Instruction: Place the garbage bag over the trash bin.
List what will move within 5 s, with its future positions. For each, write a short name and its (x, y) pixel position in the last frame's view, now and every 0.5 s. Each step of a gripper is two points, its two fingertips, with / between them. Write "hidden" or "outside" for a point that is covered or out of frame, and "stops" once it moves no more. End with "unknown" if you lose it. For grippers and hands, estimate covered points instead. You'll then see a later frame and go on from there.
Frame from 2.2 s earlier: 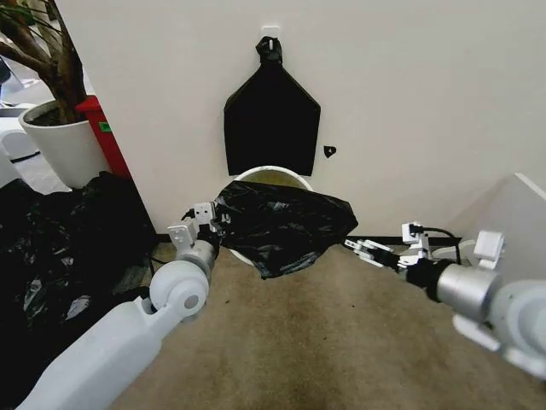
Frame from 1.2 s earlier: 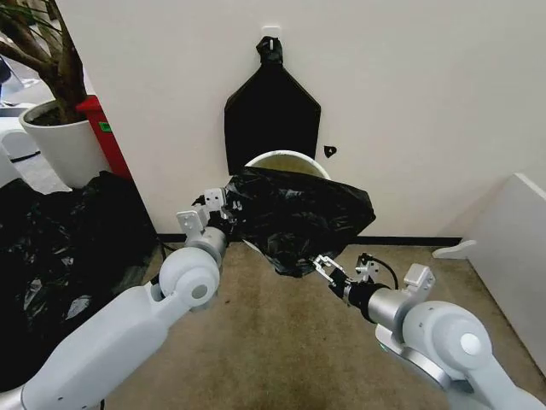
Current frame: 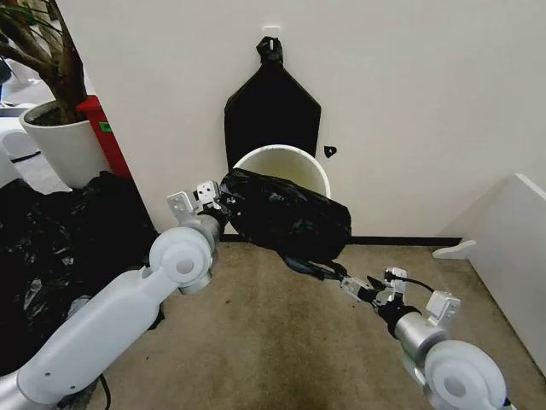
black garbage bag: (288, 220) (290, 226) (293, 232) (295, 236) (298, 236) (301, 234) (303, 222) (293, 224) (286, 229) stops
white trash bin: (281, 196) (287, 200) (293, 204) (299, 207) (301, 208) (298, 213) (296, 220) (293, 230) (288, 241) stops
robot's left gripper: (233, 196)/(234, 196) (229, 196)/(229, 196) (246, 193)/(246, 193) (253, 189)/(254, 189) (254, 190)/(254, 190) (254, 194)/(255, 194) (253, 196)/(254, 197) (249, 200)/(249, 200) (246, 215)/(246, 215) (250, 212)/(250, 212) (246, 210)/(247, 210)
robot's right gripper: (365, 273)/(337, 266) (346, 262)/(317, 264) (345, 193)/(309, 209) (319, 219)/(296, 228) (321, 218)/(316, 220) (332, 203)/(331, 203) (348, 160)/(348, 160) (340, 161)/(340, 161) (329, 155)/(329, 156) (333, 178)/(333, 178) (340, 188)/(339, 190)

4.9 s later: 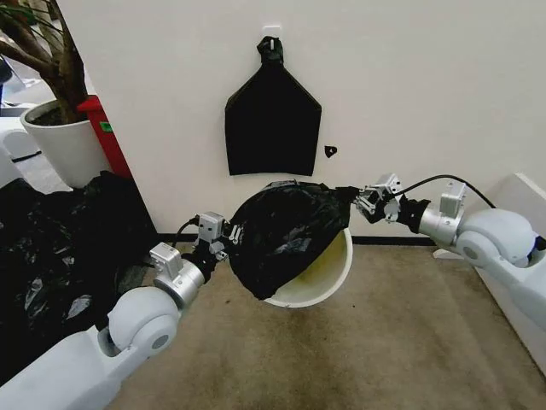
black garbage bag: (287, 233) (281, 224) (269, 214) (265, 206) (273, 197) (282, 195) (289, 191) (290, 186) (292, 188) (294, 191) (296, 195)
white trash bin: (292, 242) (288, 232) (276, 222) (271, 212) (279, 203) (287, 201) (291, 196) (288, 190) (290, 190) (292, 192) (295, 194)
robot's left gripper: (248, 210)/(248, 210) (242, 210)/(243, 210) (231, 209)/(231, 209) (220, 196)/(220, 196) (231, 188)/(232, 188) (242, 185)/(242, 185) (247, 178)/(248, 178) (240, 172)/(240, 172) (238, 170)/(238, 170) (242, 178)/(242, 178) (248, 191)/(248, 191)
robot's right gripper: (338, 189)/(338, 189) (359, 185)/(349, 196) (388, 162)/(366, 177) (336, 195)/(306, 185) (311, 212)/(287, 196) (302, 215)/(291, 208) (311, 212)/(311, 212) (336, 223)/(336, 223) (335, 244)/(335, 244) (315, 252)/(315, 252) (337, 246)/(337, 246)

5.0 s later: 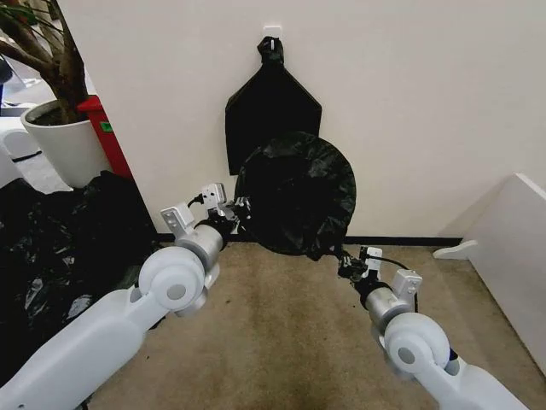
black garbage bag: (296, 195) (282, 201) (268, 208) (277, 239) (286, 253) (288, 255) (296, 270) (304, 286) (301, 286) (291, 273) (299, 261)
white trash bin: (295, 194) (282, 200) (269, 206) (280, 229) (290, 241) (292, 242) (298, 259) (305, 276) (300, 278) (290, 267) (298, 257)
robot's left gripper: (248, 191)/(248, 191) (236, 190)/(236, 190) (227, 181)/(227, 181) (247, 200)/(247, 201) (262, 207)/(262, 207) (264, 207)/(264, 207) (274, 221)/(274, 222) (280, 237)/(280, 237) (265, 237)/(266, 237) (251, 234)/(251, 235) (225, 227)/(225, 227)
robot's right gripper: (337, 246)/(337, 246) (341, 256)/(330, 256) (403, 211)/(377, 203) (371, 202)/(349, 207) (353, 220)/(331, 228) (353, 221)/(332, 230) (364, 218)/(343, 225) (372, 216)/(350, 220) (383, 207)/(361, 208) (376, 206)/(357, 210) (383, 193)/(353, 193)

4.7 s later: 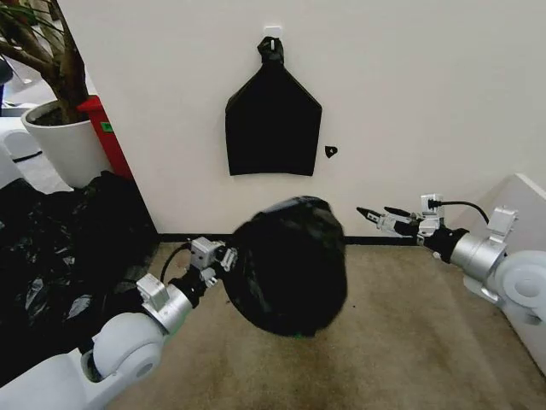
black garbage bag: (287, 266) (307, 257) (328, 247) (349, 237) (375, 232) (367, 225) (368, 224) (381, 224) (394, 230) (397, 228) (391, 224)
white trash bin: (286, 262) (307, 253) (327, 245) (348, 236) (373, 231) (366, 225) (367, 224) (380, 224) (392, 230) stops
robot's left gripper: (245, 231)/(245, 231) (230, 227)/(230, 227) (278, 222)/(278, 222) (304, 207)/(304, 207) (325, 202)/(325, 202) (316, 194)/(316, 194) (317, 195)/(317, 195) (330, 194)/(330, 194) (341, 199)/(341, 199) (338, 197)/(338, 197) (334, 192)/(334, 192)
robot's right gripper: (382, 206)/(361, 208) (373, 200)/(338, 205) (340, 231)/(319, 236) (345, 227)/(345, 227) (348, 231)/(348, 231) (352, 237)/(352, 237) (352, 216)/(352, 216) (362, 198)/(362, 198) (368, 202)/(368, 202) (373, 209)/(373, 209) (367, 209)/(367, 209)

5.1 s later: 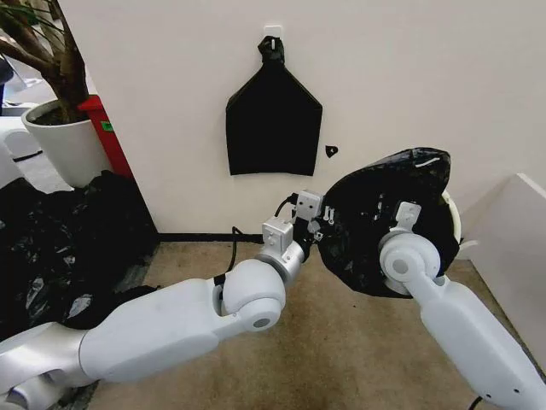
black garbage bag: (390, 224) (383, 223) (375, 224) (389, 228) (390, 222) (360, 222) (328, 225) (296, 210) (302, 212) stops
white trash bin: (390, 231) (380, 228) (370, 227) (385, 232) (386, 227) (357, 227) (327, 230) (297, 220) (305, 227) stops
robot's left gripper: (334, 192)/(334, 192) (334, 195)/(334, 195) (314, 195)/(314, 195) (329, 200)/(329, 200) (332, 199)/(332, 199) (310, 201)/(310, 201) (279, 230)/(279, 230) (252, 222)/(253, 222) (259, 233)/(259, 233) (260, 237)/(261, 236) (263, 235)/(263, 235)
robot's right gripper: (367, 209)/(367, 209) (368, 210)/(367, 210) (369, 213)/(355, 211) (372, 219)/(342, 214) (382, 218)/(348, 212) (390, 204)/(351, 203) (411, 179)/(375, 171) (383, 249)/(360, 226) (351, 264)/(330, 243) (362, 251)/(341, 229) (370, 235)/(349, 213)

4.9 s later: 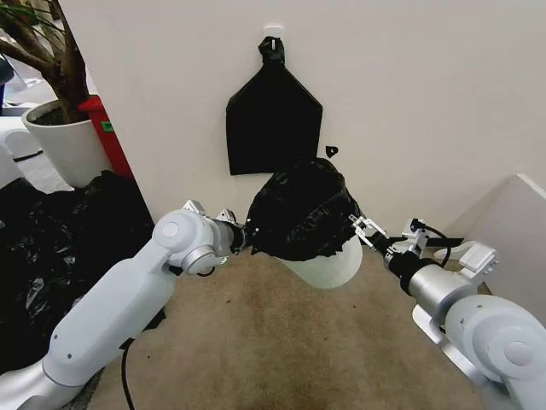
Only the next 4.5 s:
black garbage bag: (303, 211) (305, 210) (302, 208) (296, 205) (302, 229) (317, 245) (325, 245) (324, 243) (306, 230) (290, 214)
white trash bin: (307, 228) (308, 226) (305, 221) (297, 214) (301, 229) (316, 243) (323, 242) (322, 240) (305, 229) (292, 214)
robot's left gripper: (263, 236)/(263, 236) (264, 231)/(264, 231) (264, 228)/(264, 228) (257, 219)/(257, 219) (261, 207)/(261, 207) (279, 207)/(279, 207) (285, 204)/(285, 204) (282, 205)/(282, 205) (263, 224)/(263, 224) (251, 228)/(251, 228)
robot's right gripper: (369, 235)/(349, 212) (378, 248)/(358, 226) (383, 258)/(363, 237) (390, 242)/(369, 219) (392, 191)/(368, 181) (386, 206)/(365, 198) (402, 216)/(381, 207) (400, 212)/(380, 204) (408, 196)/(387, 183) (374, 226)/(362, 208)

